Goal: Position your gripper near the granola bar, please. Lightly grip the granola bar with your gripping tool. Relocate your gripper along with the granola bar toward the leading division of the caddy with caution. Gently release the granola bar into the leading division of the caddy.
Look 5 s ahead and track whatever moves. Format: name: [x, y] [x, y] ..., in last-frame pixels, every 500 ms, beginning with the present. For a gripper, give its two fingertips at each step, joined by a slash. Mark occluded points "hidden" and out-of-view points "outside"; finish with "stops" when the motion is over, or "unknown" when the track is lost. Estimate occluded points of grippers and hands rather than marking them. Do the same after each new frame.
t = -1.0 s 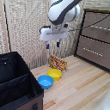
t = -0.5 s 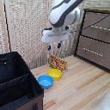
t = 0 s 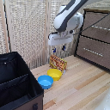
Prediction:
yellow granola bar box: [58, 64] [58, 64] [58, 64] [58, 64] [59, 64] [59, 64] [60, 58] [62, 48] [65, 38] [66, 33] [65, 34]
gripper: [64, 50]/[56, 51] [62, 54]/[55, 56] [63, 55]/[56, 56] [62, 60]/[55, 61] [62, 62]/[55, 64] [60, 63]/[57, 63] [60, 56]/[58, 56] [63, 47]/[60, 47] [66, 35]/[63, 35] [68, 31]/[65, 31] [69, 32]/[66, 32]

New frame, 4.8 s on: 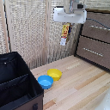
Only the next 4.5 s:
yellow granola bar box: [65, 34] [65, 36] [56, 41] [46, 48] [36, 57] [26, 65] [16, 74] [10, 81] [11, 87] [13, 90]
gripper: [69, 32]/[66, 32] [69, 34]/[66, 34] [60, 39]/[57, 39] [50, 44]/[47, 44] [41, 51]/[38, 51] [32, 59]/[29, 58] [23, 67]/[20, 66] [15, 76]/[12, 75] [15, 82]/[13, 81] [19, 83]/[16, 81]

